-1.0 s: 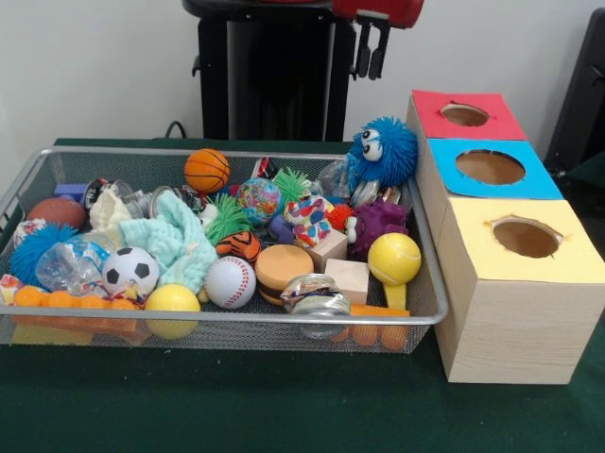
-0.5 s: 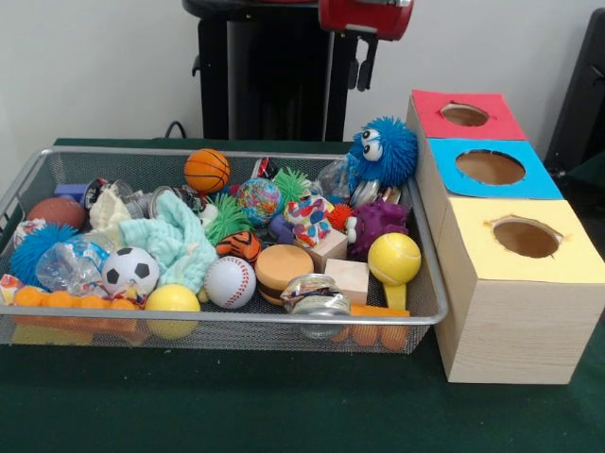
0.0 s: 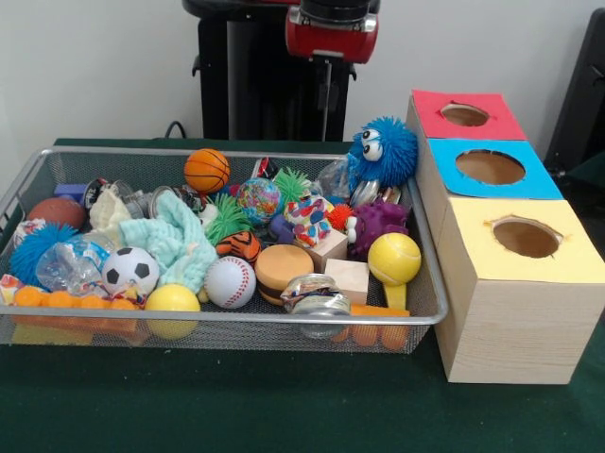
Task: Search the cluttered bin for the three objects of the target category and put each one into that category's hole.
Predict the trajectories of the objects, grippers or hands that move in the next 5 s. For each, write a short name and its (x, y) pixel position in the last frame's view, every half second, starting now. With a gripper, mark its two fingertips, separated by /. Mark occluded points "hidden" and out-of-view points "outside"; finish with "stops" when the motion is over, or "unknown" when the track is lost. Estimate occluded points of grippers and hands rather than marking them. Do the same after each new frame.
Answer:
gripper: (320, 109)/(320, 109) (302, 124)/(302, 124) (287, 138)/(287, 138) (275, 149)/(275, 149) (263, 165)/(263, 165) (252, 190)/(252, 190) (247, 207)/(247, 207) (265, 210)/(228, 211) (266, 213)/(229, 213) (273, 223)/(237, 225) (275, 230)/(243, 233)

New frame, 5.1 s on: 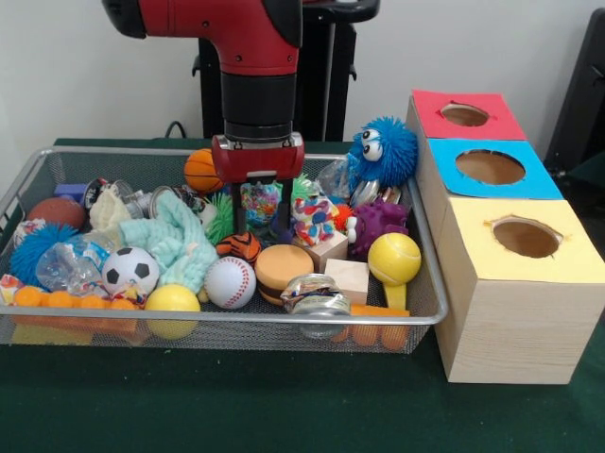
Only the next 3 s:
gripper: (274, 230)/(242, 234) (267, 229)/(236, 232) (248, 227)/(216, 230) (240, 231)/(208, 234) (255, 246)/(223, 250) (274, 250)/(241, 255) (285, 254)/(255, 259)

